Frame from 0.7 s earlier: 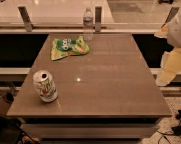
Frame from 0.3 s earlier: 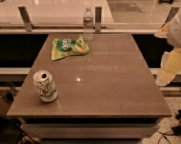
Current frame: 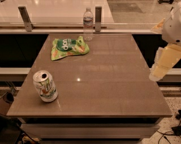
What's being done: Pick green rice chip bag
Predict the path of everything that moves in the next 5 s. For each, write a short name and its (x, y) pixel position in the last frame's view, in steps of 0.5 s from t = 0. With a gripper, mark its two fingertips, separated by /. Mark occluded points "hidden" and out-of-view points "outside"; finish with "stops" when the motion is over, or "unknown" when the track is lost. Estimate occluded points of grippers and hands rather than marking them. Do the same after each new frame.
robot gripper: (153, 79)/(151, 30) (134, 70)/(137, 24) (117, 65)/(124, 24) (101, 62)/(111, 26) (89, 59)/(101, 26) (80, 56)/(91, 26) (73, 57)/(84, 29) (68, 58)/(78, 33) (64, 60)/(73, 36) (62, 60)/(70, 39) (62, 59)/(68, 41)

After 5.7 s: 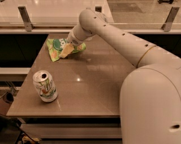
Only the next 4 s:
green rice chip bag: (65, 49) (64, 48) (64, 48) (64, 48) (64, 48) (61, 42) (60, 36) (59, 31) (59, 25)
robot gripper: (61, 57)/(66, 44) (62, 55)/(64, 47) (62, 54)/(64, 48) (62, 54)/(64, 48) (62, 54)/(64, 48) (59, 48)/(61, 42) (57, 42)/(59, 36) (56, 37)/(58, 31) (57, 32)/(59, 26)

